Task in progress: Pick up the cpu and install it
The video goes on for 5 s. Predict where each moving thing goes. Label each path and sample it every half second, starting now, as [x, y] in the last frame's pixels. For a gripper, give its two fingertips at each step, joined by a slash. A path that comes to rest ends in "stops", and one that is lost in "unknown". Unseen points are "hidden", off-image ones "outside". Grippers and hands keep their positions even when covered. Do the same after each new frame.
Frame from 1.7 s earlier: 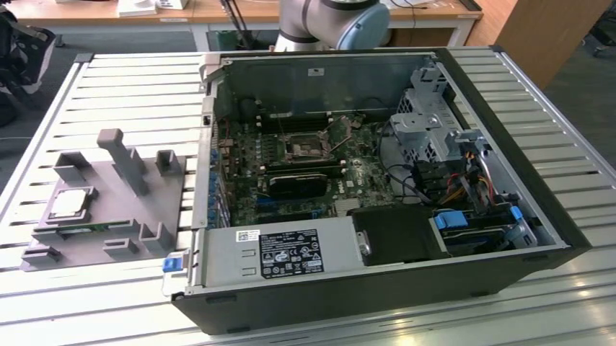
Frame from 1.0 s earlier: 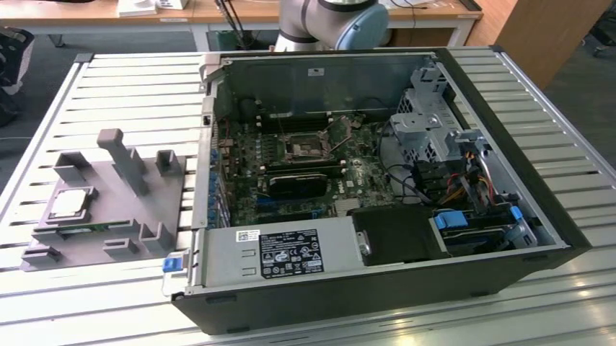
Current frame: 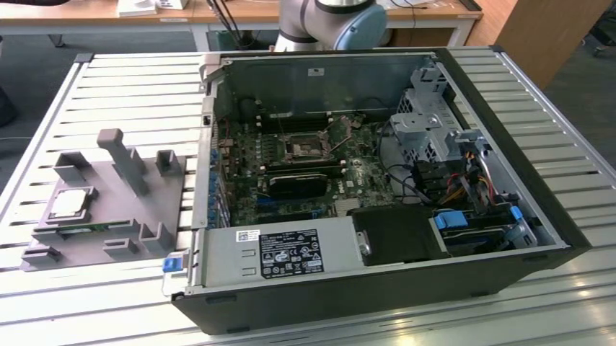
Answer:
gripper: [3, 130]/[3, 130] outside outside outside outside outside outside [2, 149]/[2, 149] [6, 154]/[5, 154] [9, 156]/[8, 156] [12, 159]/[12, 159]

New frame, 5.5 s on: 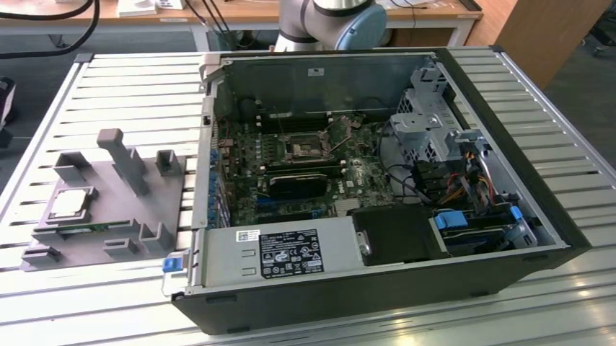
gripper: [15, 162]/[15, 162] [18, 165]/[17, 165] [20, 167]/[19, 167] [22, 170]/[22, 170] [26, 172]/[25, 173] [40, 175]/[21, 177] [50, 178]/[17, 180] [57, 179]/[12, 182] [59, 181]/[15, 185] stops

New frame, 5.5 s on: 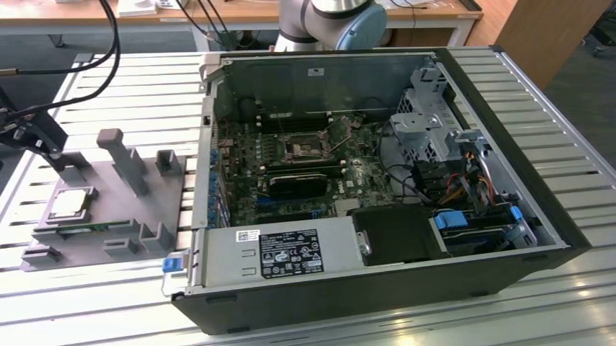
gripper: [68, 183]/[12, 187] [69, 184]/[13, 188] [69, 185]/[14, 189] [70, 185]/[15, 190] [72, 186]/[17, 191] [76, 188]/[22, 192] [79, 190]/[24, 194] [81, 192]/[27, 197] [83, 196]/[31, 199] [87, 200]/[35, 203] [88, 201]/[36, 205]

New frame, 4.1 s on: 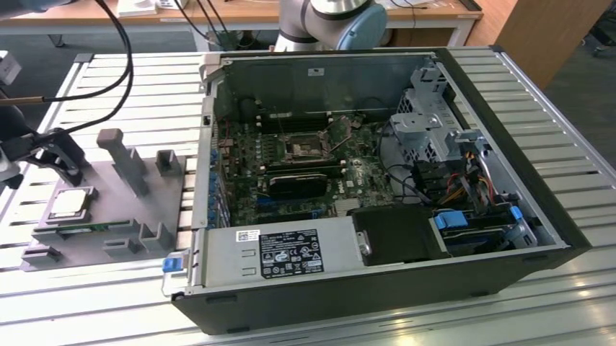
gripper: [84, 196]/[31, 199] [87, 200]/[35, 203] [88, 202]/[37, 205] [88, 204]/[41, 207] [89, 207]/[43, 210] [88, 209]/[47, 211] [89, 210]/[48, 212] [89, 210]/[49, 213] stops

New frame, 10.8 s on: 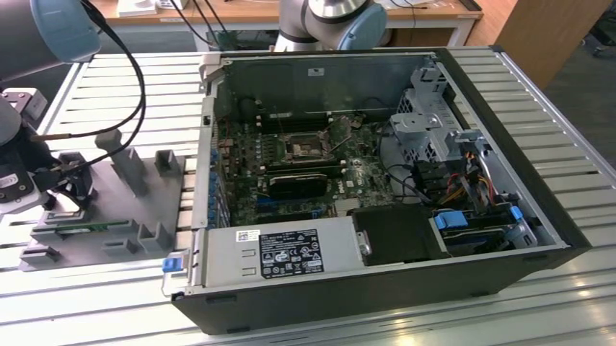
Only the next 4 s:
silver square CPU: [67, 201] [66, 199] [64, 197] [62, 196] [61, 194] [59, 192] [57, 191] stops
gripper: [90, 217]/[62, 219] [89, 216]/[62, 218] [88, 215]/[60, 216] [86, 213]/[58, 215] [85, 212]/[56, 213] [83, 210]/[55, 211] [82, 208]/[53, 209] stops

